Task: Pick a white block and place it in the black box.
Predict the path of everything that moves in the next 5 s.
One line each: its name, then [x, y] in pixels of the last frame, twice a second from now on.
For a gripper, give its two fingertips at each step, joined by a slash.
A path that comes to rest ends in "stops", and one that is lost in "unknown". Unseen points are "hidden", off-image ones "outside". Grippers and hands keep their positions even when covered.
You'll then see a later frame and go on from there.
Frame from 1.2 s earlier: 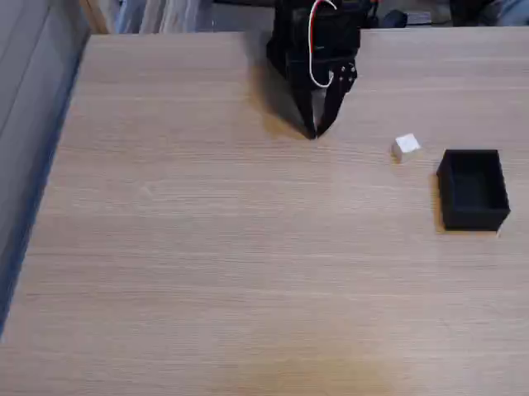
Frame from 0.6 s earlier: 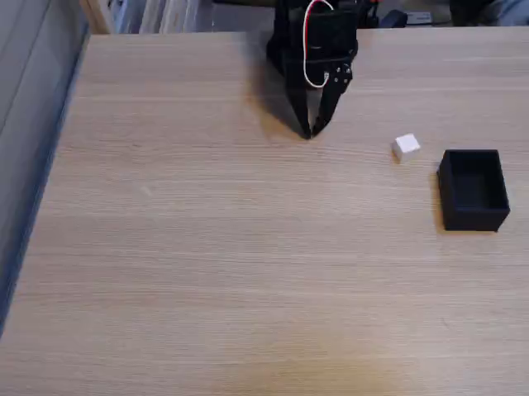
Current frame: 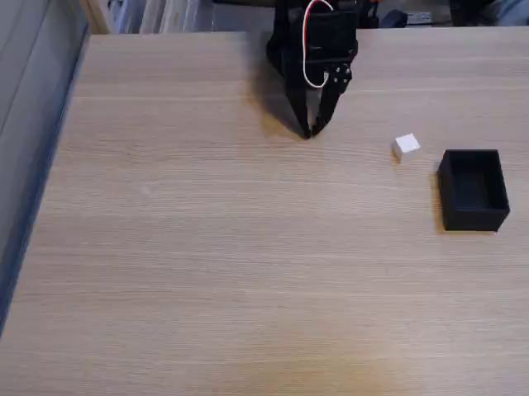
gripper: [312, 135]/[312, 135] [312, 135]/[312, 135] [310, 136]/[310, 136] [339, 114]/[355, 112] [351, 109]/[384, 104] [373, 118]/[409, 114] [383, 127]/[418, 125] [386, 141]/[421, 139] [390, 150]/[425, 148] [388, 152]/[422, 151] [390, 154]/[404, 153]

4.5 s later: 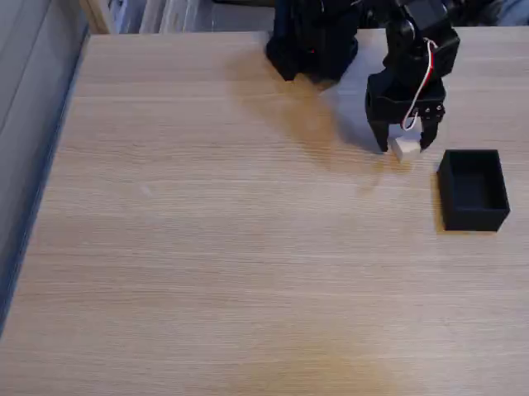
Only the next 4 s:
white block: [406, 148] [398, 149] [407, 141] [450, 132] [480, 153] [471, 190] [468, 205] stops
gripper: [388, 152]/[421, 151] [390, 154]/[404, 153] [387, 145]/[401, 143] [448, 134]/[463, 129] [471, 150]/[486, 145] [472, 157]/[498, 149] [413, 149]/[413, 149] [335, 155]/[335, 155] [317, 136]/[317, 136]

